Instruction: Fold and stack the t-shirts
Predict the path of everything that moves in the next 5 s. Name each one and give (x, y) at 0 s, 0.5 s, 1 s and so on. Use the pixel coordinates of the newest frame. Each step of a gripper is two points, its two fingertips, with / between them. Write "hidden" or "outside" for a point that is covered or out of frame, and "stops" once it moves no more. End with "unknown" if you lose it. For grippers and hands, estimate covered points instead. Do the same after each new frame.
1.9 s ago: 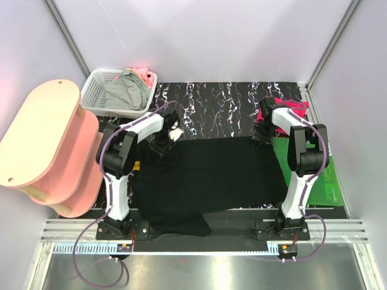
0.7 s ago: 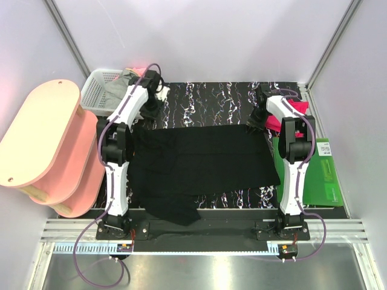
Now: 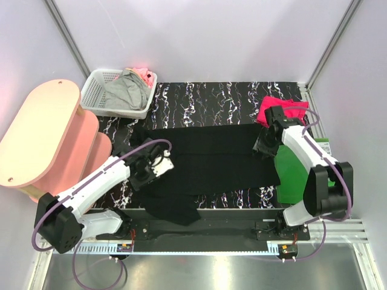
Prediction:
black t-shirt: (197, 166) (197, 166) (198, 164) (198, 163) (198, 160) (198, 157) stops
robot's left gripper: (136, 182)/(138, 187) (143, 183)/(147, 195) (152, 193)/(152, 210) (158, 204)/(158, 207) (157, 176)/(157, 176) (146, 169)/(149, 175) (147, 168)/(152, 177) (158, 183)/(160, 198) (158, 189)/(159, 201) (158, 188)/(158, 188) (151, 173)/(151, 173)
robot's right gripper: (255, 153)/(262, 157) (254, 157)/(261, 160) (252, 158)/(261, 162) (253, 158)/(262, 162) (253, 156)/(262, 160) (255, 159)/(266, 164) (253, 166)/(265, 171) (252, 176)/(264, 184) (255, 174)/(268, 185) (257, 181)/(267, 189) (261, 181)/(261, 181)

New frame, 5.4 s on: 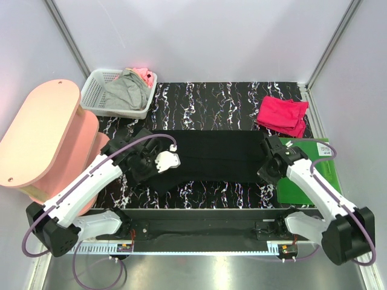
black t-shirt: (198, 158) (198, 160) (199, 159) (200, 157) (200, 156) (200, 156) (201, 157) (206, 161) (211, 164) (217, 164) (219, 163)
robot's left gripper: (147, 178)/(147, 178) (144, 179)/(144, 179) (146, 154)/(146, 154) (150, 136)/(152, 140) (136, 132)/(147, 150) (146, 150)/(155, 167) (151, 156)/(159, 170) (161, 135)/(169, 149) (167, 131)/(175, 145) (180, 120)/(188, 136) (156, 116)/(170, 129)
robot's right gripper: (262, 181)/(262, 181) (263, 184)/(263, 184) (256, 162)/(256, 162) (260, 160)/(261, 161) (256, 146)/(264, 150) (248, 148)/(256, 151) (246, 145)/(252, 147) (252, 161)/(258, 163) (243, 180)/(250, 182) stops

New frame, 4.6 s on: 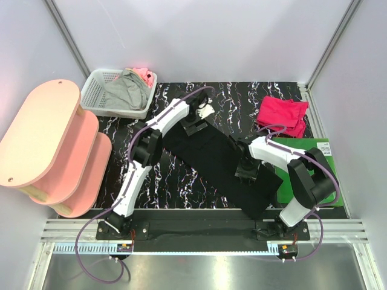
black t-shirt: (219, 164) (219, 163) (220, 162) (220, 160) (205, 159) (193, 159) (193, 159) (193, 159) (192, 155) (192, 150) (192, 150)
robot's left gripper: (179, 120)/(188, 135) (157, 121)/(171, 134) (163, 137)/(175, 149) (167, 128)/(179, 139) (157, 114)/(172, 123) (153, 119)/(169, 127) (164, 112)/(181, 121) (177, 125)/(191, 134) (176, 121)/(191, 129) (175, 108)/(190, 117) (173, 99)/(188, 109)
robot's right gripper: (243, 182)/(250, 184) (243, 176)/(250, 178) (256, 169)/(263, 171) (252, 178)/(259, 179) (225, 186)/(232, 185) (199, 187)/(205, 187) (211, 180)/(218, 179) (209, 194)/(215, 193) (197, 190)/(203, 189) (199, 195)/(205, 194) (196, 196)/(202, 194)

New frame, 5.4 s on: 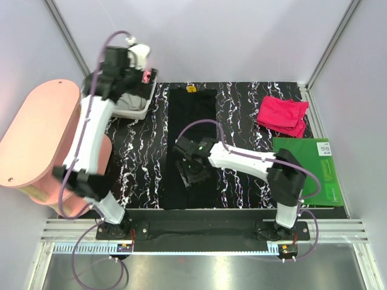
robot's left gripper: (129, 82)/(152, 91) (99, 133)/(124, 139) (102, 140)/(127, 144) (105, 142)/(128, 146) (106, 143)/(129, 147) stops
robot's right gripper: (187, 187)/(198, 183) (182, 197)/(192, 177) (185, 221)/(191, 200) (182, 222)/(189, 203) (185, 212)/(194, 195) (186, 212)/(194, 197) (187, 209)/(192, 199) (185, 211)/(193, 193) (182, 211)/(188, 195) (180, 211)/(185, 199) (182, 208)/(182, 208)

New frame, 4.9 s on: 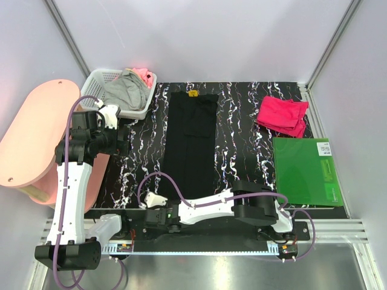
black t-shirt: (189, 152) (189, 160) (188, 170) (189, 164) (189, 157) (189, 153) (189, 153) (190, 149) stops
robot's left gripper: (108, 143)/(131, 147) (108, 143)/(131, 147) (108, 143)/(131, 147) (108, 143)/(131, 147) (108, 143)/(131, 149) (109, 145)/(132, 150) (111, 147)/(133, 152) (118, 151)/(138, 157) (144, 160)/(160, 169) (147, 160)/(164, 167) (155, 160)/(171, 171)
robot's right gripper: (182, 208)/(182, 208) (184, 211)/(184, 211) (176, 228)/(176, 228) (181, 196)/(181, 196) (182, 165)/(182, 165) (186, 151)/(186, 151) (183, 157)/(194, 143) (196, 137)/(212, 127) (189, 155)/(206, 145) (200, 160)/(219, 153) (201, 170)/(220, 166)

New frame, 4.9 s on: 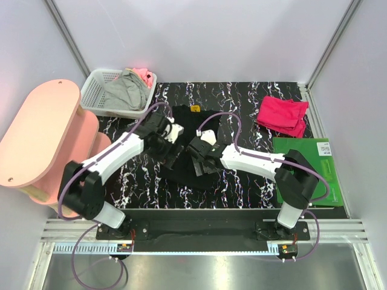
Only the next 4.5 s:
black t-shirt: (190, 147) (190, 147) (190, 147) (189, 145) (187, 149) (186, 150) (186, 150) (187, 148) (187, 149) (185, 161)
robot's left gripper: (157, 157)/(173, 168) (150, 162)/(165, 175) (150, 162)/(164, 175) (150, 161)/(163, 175) (143, 164)/(157, 178) (117, 118)/(139, 128) (104, 129)/(127, 135) stops
robot's right gripper: (204, 170)/(223, 165) (198, 172)/(216, 168) (202, 156)/(221, 154) (217, 148)/(235, 146) (222, 140)/(242, 138) (190, 181)/(205, 166) (175, 198)/(183, 180) (176, 186)/(183, 171) (181, 180)/(181, 180) (172, 197)/(172, 197)

